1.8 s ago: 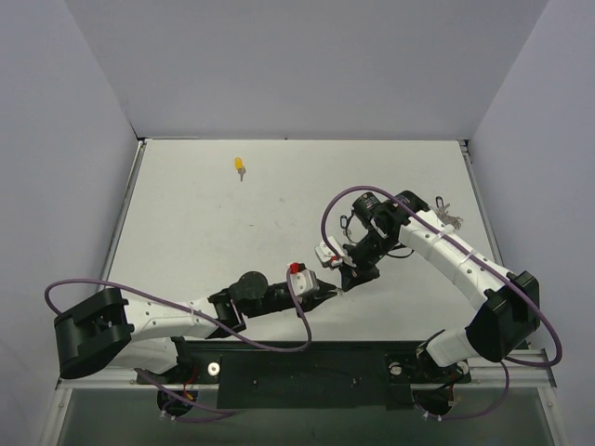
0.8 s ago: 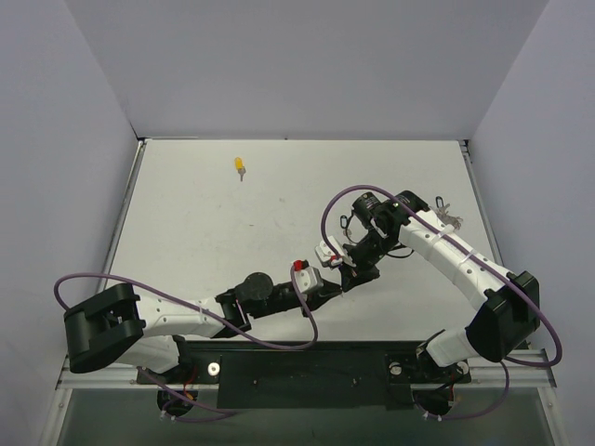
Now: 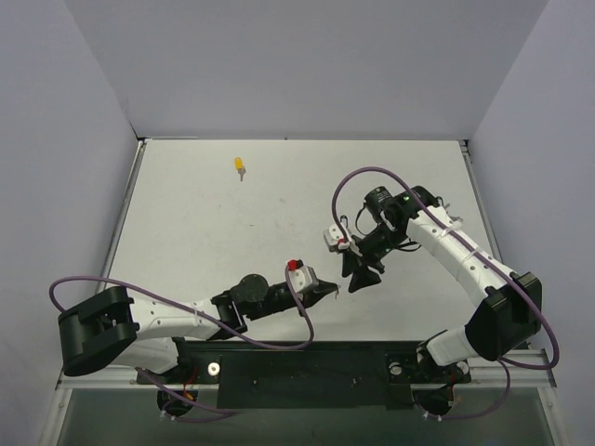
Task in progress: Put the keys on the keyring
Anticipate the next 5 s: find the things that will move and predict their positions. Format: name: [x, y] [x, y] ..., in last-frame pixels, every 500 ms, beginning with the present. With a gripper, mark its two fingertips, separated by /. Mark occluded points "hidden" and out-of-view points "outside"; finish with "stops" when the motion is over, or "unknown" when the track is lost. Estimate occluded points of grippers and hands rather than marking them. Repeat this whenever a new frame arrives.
key with solid black tag: [337, 292] [336, 292] [335, 291] [335, 291] [335, 291] [338, 293] [351, 298] [356, 301] [386, 298] [424, 293] [419, 279]
robot's left gripper: [337, 287]/[337, 287] [335, 284]/[335, 284] [333, 283]/[333, 283] [333, 283]/[333, 283] [334, 283]/[334, 283] [329, 277]/[334, 288] [294, 262]/[304, 281] [289, 266]/[300, 285] [283, 265]/[294, 285] [276, 261]/[285, 283] [273, 266]/[282, 288]
robot's right gripper: [349, 291]/[343, 278] [343, 291]/[338, 283] [340, 290]/[337, 284] [338, 290]/[336, 286] [337, 289]/[335, 286] [339, 291]/[338, 288] [356, 299]/[354, 297] [359, 298]/[357, 295] [378, 283]/[377, 281] [431, 289]/[431, 287] [426, 277]/[428, 276]

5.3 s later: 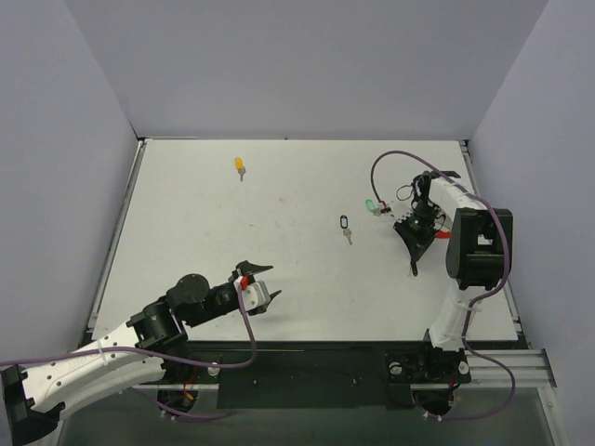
key with solid black tag: [414, 269] [408, 261] [406, 259] stops
robot's left gripper: [272, 267]/[281, 290] [273, 268]/[281, 291] [273, 268]/[281, 290] [272, 268]/[281, 290] [271, 267]/[280, 289] [246, 232]/[268, 252] [240, 231]/[263, 250] stops
robot's right gripper: [415, 262]/[417, 260] [406, 256]/[407, 254] [403, 254]/[405, 252] [401, 253]/[404, 251] [403, 249]/[411, 243] [420, 225]/[437, 222] [423, 196]/[435, 197] [422, 204]/[429, 205] stops

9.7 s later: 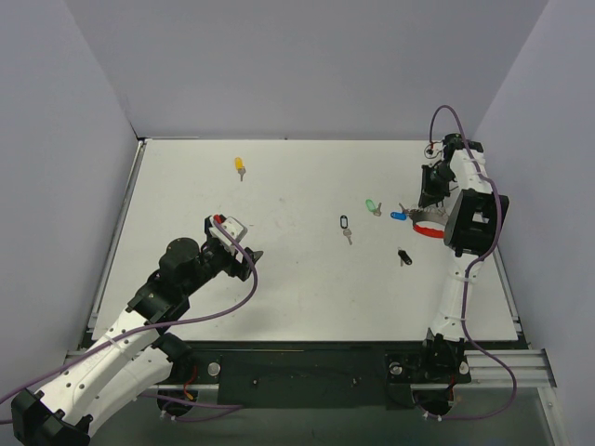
large metal keyring with red grip: [434, 221] [434, 221] [430, 212] [427, 204] [413, 198] [396, 192] [380, 187] [325, 235] [310, 265] [307, 269] [307, 270]
key with blue tag: [400, 213] [400, 213] hidden hidden hidden hidden hidden hidden hidden [308, 271] [309, 272]
robot's left gripper: [239, 231]/[262, 251] [239, 231]/[262, 251] [239, 231]/[262, 251] [239, 232]/[262, 252] [240, 232]/[262, 252] [240, 232]/[262, 252] [249, 234]/[269, 256] [268, 244]/[280, 259] [280, 257]/[290, 267] [288, 261]/[294, 263] [296, 268]/[300, 268]
robot's right gripper: [420, 207]/[424, 208] [420, 208]/[423, 209] [419, 208]/[421, 208] [425, 188]/[427, 189] [423, 177]/[426, 176] [411, 173]/[414, 172] [389, 170]/[391, 169] [333, 216]/[334, 214] [310, 251]/[310, 249] [308, 254]/[308, 252] [307, 256]/[307, 254]

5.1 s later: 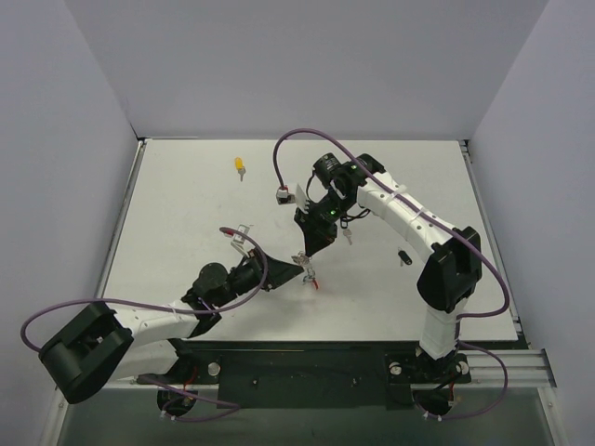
large metal keyring with red grip: [308, 270] [310, 271] [308, 271] [310, 273] [301, 278] [293, 273] stops
key with blue tag: [310, 272] [310, 273] [310, 272] [310, 271] [310, 268] [308, 251] [309, 247] stops
robot's left gripper: [300, 268]/[303, 268] [303, 268]/[306, 266] [300, 268]/[304, 265] [305, 264]/[306, 263] [304, 263]/[305, 263] [298, 264]/[298, 263] [254, 259]/[267, 256] [230, 222]/[251, 227] [222, 237]/[244, 246] stops
robot's right gripper: [307, 256]/[307, 254] [307, 256]/[307, 254] [307, 256]/[307, 254] [307, 257]/[307, 255] [306, 257]/[306, 256] [309, 253]/[309, 251] [305, 253]/[310, 245] [292, 241]/[301, 237] [286, 243]/[292, 241] [288, 246]/[294, 243] [288, 248]/[294, 246]

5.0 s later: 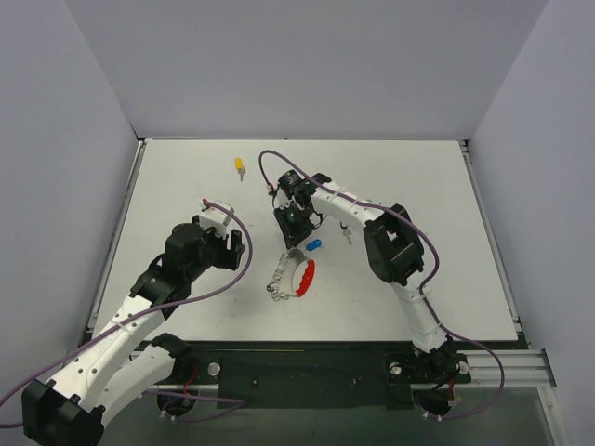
large metal keyring with red grip: [292, 274] [292, 274] [292, 274] [292, 274] [292, 274] [291, 273] [297, 265] [321, 273] [333, 284] stops
key with blue tag: [311, 246] [311, 246] [311, 246] [311, 246] [311, 247] [311, 249] hidden [318, 262] [331, 277] stops
robot's left gripper: [221, 237]/[244, 246] [221, 237]/[243, 246] [221, 237]/[243, 246] [221, 237]/[243, 246] [221, 236]/[243, 246] [220, 236]/[243, 246] [229, 234]/[248, 245] [277, 246]/[283, 259] [323, 279]/[327, 291] [327, 267]/[332, 278] [331, 272]/[334, 279]
robot's right gripper: [288, 248]/[294, 246] [288, 249]/[292, 247] [289, 250]/[292, 248] [289, 249]/[292, 248] [288, 251]/[292, 250] [288, 252]/[290, 251] [293, 237]/[295, 235] [322, 255]/[322, 252] [337, 273]/[335, 270] stops

